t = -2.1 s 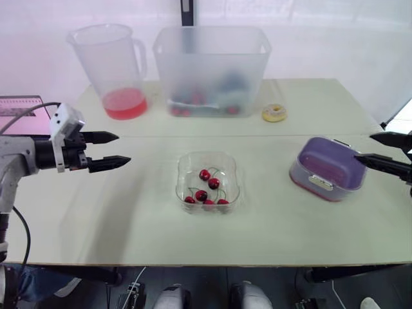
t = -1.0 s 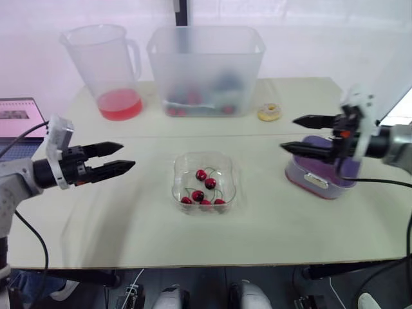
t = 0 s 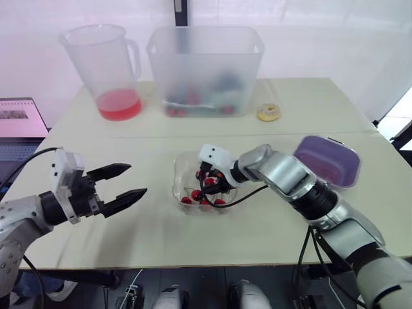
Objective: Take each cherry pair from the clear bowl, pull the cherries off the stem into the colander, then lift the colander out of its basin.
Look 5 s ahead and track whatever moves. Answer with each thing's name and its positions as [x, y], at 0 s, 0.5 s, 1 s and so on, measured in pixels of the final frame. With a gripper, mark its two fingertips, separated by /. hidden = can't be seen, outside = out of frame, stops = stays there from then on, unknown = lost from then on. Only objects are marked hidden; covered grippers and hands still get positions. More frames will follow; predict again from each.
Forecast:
red cherry: [210, 183] [212, 181] [214, 179] [208, 160] [204, 143] [204, 141] [203, 141] [202, 145] [203, 148] [205, 150] [208, 151]
red cherry: [202, 175] [203, 174] [205, 173] [194, 155] [188, 143] [188, 143] [187, 144] [186, 146] [187, 148] [189, 150] [190, 152]
green forked cherry stem: hidden hidden hidden [192, 129] [193, 128] [193, 128] [192, 130] [189, 133] [188, 134] [190, 136] [192, 138]
left gripper: [131, 166]/[147, 189] [133, 169]/[148, 193] [135, 171]/[150, 197] [141, 140]/[157, 156] [171, 116]/[187, 125] [191, 117]/[205, 123] [195, 120]/[206, 124] [197, 119]/[205, 122] [194, 122]/[200, 124] [195, 124]/[201, 126] [198, 126]/[204, 129]
right gripper: [200, 174]/[202, 191] [204, 175]/[205, 187] [209, 174]/[210, 184] [204, 154]/[206, 166] [200, 137]/[205, 149] [199, 135]/[207, 146] [198, 136]/[206, 147] [197, 138]/[205, 150] [199, 141]/[206, 154] [202, 143]/[205, 158] [206, 144]/[204, 161]

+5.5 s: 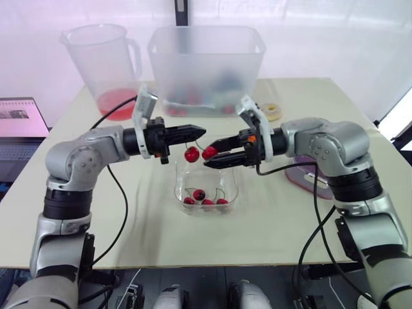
red cherry: [210, 153] [211, 153] [221, 151] [268, 139] [316, 127] [322, 162] [313, 169] hidden hidden [313, 169] [313, 169]
red cherry: [192, 154] [193, 155] [194, 155] [192, 153] [190, 151] [194, 149] [196, 145] [196, 139] [191, 135] stops
green forked cherry stem: [194, 140] [195, 141] [195, 141] [194, 139] [193, 138] [196, 136] [199, 132] [197, 125] [193, 121] stops
left gripper: [201, 128]/[207, 131] [202, 128]/[208, 131] [203, 128]/[209, 131] [200, 127]/[206, 129] [198, 125]/[203, 128] [200, 123]/[206, 125] [202, 118]/[208, 120] [201, 112]/[207, 113] [196, 107]/[202, 108] stops
right gripper: [209, 145]/[203, 164] [211, 145]/[205, 160] [222, 143]/[215, 155] [269, 132]/[261, 143] [316, 121]/[307, 131] [322, 146]/[314, 157] [293, 112]/[280, 132] [205, 126]/[197, 150] [193, 129]/[180, 151] [191, 131]/[179, 146] [189, 131]/[179, 143]

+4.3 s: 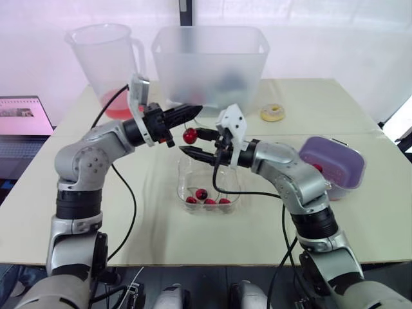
red cherry: [190, 136] [190, 137] [191, 138] [215, 144] [279, 131] [320, 145] [325, 158] stops
green forked cherry stem: [194, 120] [194, 120] [196, 120] [203, 127] [197, 125] [193, 130] [183, 132] [149, 166] [126, 192] [118, 198] hidden
left gripper: [196, 106]/[203, 107] [197, 106]/[203, 107] [199, 107]/[206, 108] [201, 114]/[207, 116] [194, 113]/[201, 114] [190, 117]/[196, 118] [179, 120]/[185, 120] [145, 155]/[151, 155] [113, 174]/[120, 172] [90, 165]/[101, 162] [127, 168]/[142, 185]
right gripper: [192, 131]/[179, 147] [190, 131]/[179, 144] [188, 132]/[179, 142] [214, 138]/[204, 149] [278, 125]/[267, 137] [320, 139]/[310, 152] [312, 126]/[304, 146] [260, 105]/[262, 133] [231, 111]/[238, 140] [227, 124]/[232, 152] [191, 169]/[194, 192]

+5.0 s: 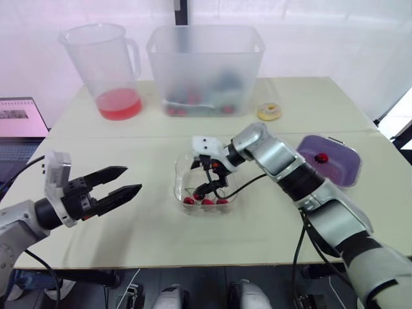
red cherry: [200, 194] [198, 194] [197, 190] [202, 161] [226, 99] [226, 88] [220, 91] [215, 94] [212, 102] [212, 117] [212, 133]
red cherry: [189, 201] [189, 201] [191, 200] [194, 179] [213, 116] [211, 105] [204, 107] [201, 108] [198, 113] [197, 127] [197, 140]
green forked cherry stem: [190, 191] [190, 191] [187, 189] [189, 161] [212, 93] [212, 79] [207, 80] [205, 81] [203, 88] [205, 103] [207, 118]
left gripper: [127, 168]/[142, 185] [129, 169]/[145, 187] [130, 165]/[146, 182] [136, 146]/[150, 155] [145, 100]/[155, 101] [183, 74]/[190, 74] [208, 64]/[214, 64] [204, 67]/[210, 67] [204, 75]/[209, 75] [207, 90]/[212, 91] [210, 106]/[216, 107]
right gripper: [191, 169]/[194, 192] [195, 182]/[196, 200] [196, 182]/[196, 195] [200, 154]/[202, 168] [226, 90]/[222, 108] [226, 77]/[221, 96] [221, 78]/[214, 102] [221, 77]/[210, 111] [219, 83]/[207, 120] [217, 102]/[206, 128] [215, 121]/[205, 136]

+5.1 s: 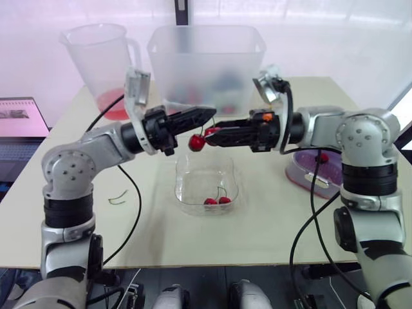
red cherry: [212, 136] [215, 143] [217, 150] [268, 162] [318, 174] [330, 178] hidden hidden hidden hidden hidden
red cherry: [196, 143] [197, 145] [198, 147] [194, 145] [190, 143] [184, 133] [186, 125] stops
green forked cherry stem: [207, 121] [207, 124] [206, 127] [200, 126] [195, 126] [188, 115] [190, 106] [192, 107] stops
left gripper: [211, 109]/[216, 111] [211, 111]/[217, 112] [212, 113]/[217, 114] [205, 111]/[210, 112] [198, 109]/[203, 109] [191, 96]/[196, 97] [192, 87]/[198, 87] [195, 87]/[200, 87] [200, 89]/[205, 90] stops
right gripper: [214, 124]/[205, 138] [216, 132]/[206, 145] [217, 140]/[208, 151] [264, 149]/[258, 162] [311, 158]/[309, 173] [291, 117]/[287, 133] [214, 112]/[209, 128] [184, 115]/[180, 125] [183, 117]/[178, 126] [189, 114]/[182, 126] [189, 120]/[178, 136]

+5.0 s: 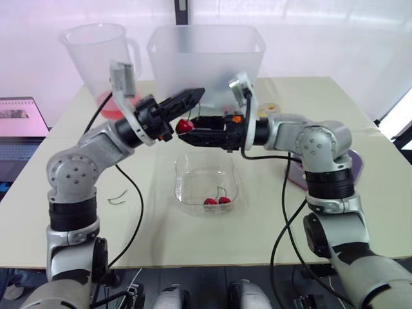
red cherry: [185, 127] [183, 126] [192, 136] [230, 143] [281, 140] [319, 164] [325, 170] stops
green forked cherry stem: [194, 108] [194, 106] [193, 107] [191, 111] [185, 119] [175, 131] [171, 137] [143, 158] [127, 175] [116, 190] [106, 201]
left gripper: [200, 89]/[205, 89] [199, 87]/[204, 88] [199, 87]/[204, 87] [197, 89]/[202, 89] [191, 98]/[196, 99] [181, 113]/[187, 115] [178, 120]/[183, 121] [148, 143]/[153, 143] [128, 148]/[136, 154] [112, 148]/[125, 161] [100, 147]/[115, 167]
right gripper: [189, 120]/[178, 136] [182, 120]/[171, 131] [192, 130]/[182, 141] [230, 138]/[220, 149] [282, 134]/[273, 145] [324, 154]/[318, 167] [327, 119]/[319, 136] [274, 98]/[280, 119] [258, 102]/[266, 125] [254, 110]/[261, 135] [251, 117]/[256, 144]

